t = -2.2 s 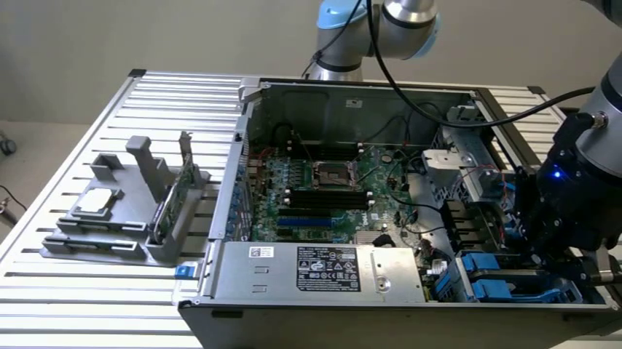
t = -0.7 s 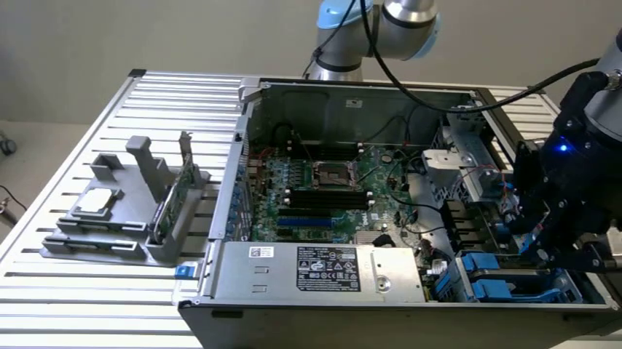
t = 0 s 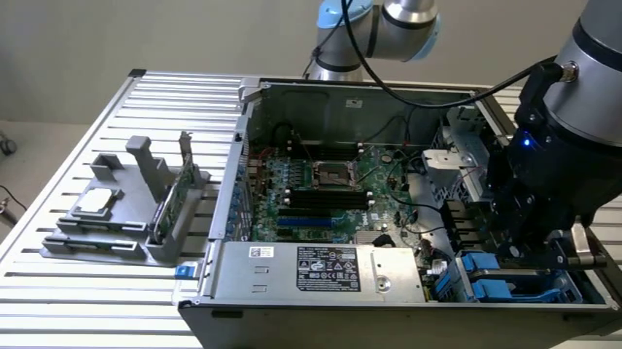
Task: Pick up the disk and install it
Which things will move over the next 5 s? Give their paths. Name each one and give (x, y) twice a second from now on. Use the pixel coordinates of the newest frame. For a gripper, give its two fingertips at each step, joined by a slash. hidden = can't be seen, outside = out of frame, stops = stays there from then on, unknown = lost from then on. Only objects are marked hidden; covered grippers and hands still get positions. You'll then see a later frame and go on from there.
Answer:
gripper: (506, 257)/(495, 233) (498, 256)/(487, 232) (498, 256)/(487, 232) (498, 256)/(487, 232) (498, 256)/(487, 232) (504, 256)/(493, 231) (517, 252)/(505, 228) (517, 247)/(506, 223) (524, 246)/(512, 222) stops

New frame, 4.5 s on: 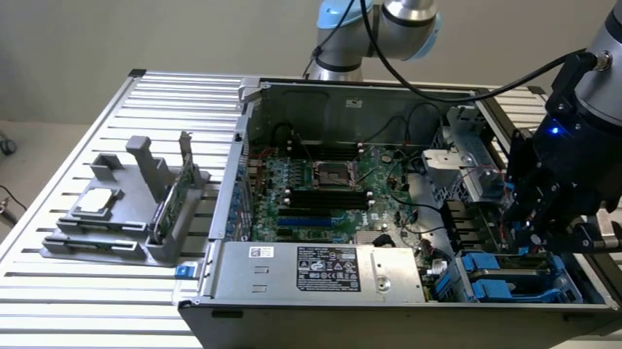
gripper: (525, 246)/(514, 223) (524, 248)/(513, 225) (524, 247)/(513, 225) (520, 239)/(517, 233) (519, 240)/(517, 234) (520, 245)/(517, 239) (520, 251)/(518, 245) (520, 256)/(517, 250) stops

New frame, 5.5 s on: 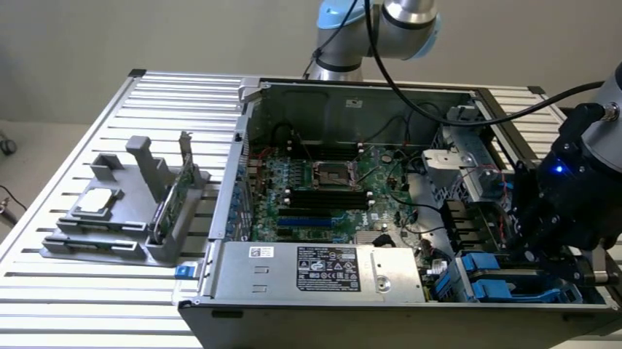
gripper: (519, 259)/(517, 253) (518, 259)/(516, 253) (517, 260)/(514, 254) (519, 260)/(517, 254) (519, 260)/(517, 254) (517, 261)/(515, 255) (517, 263)/(514, 253) (518, 261)/(513, 248) (510, 258)/(505, 245) (504, 252)/(499, 239) (500, 247)/(499, 243)

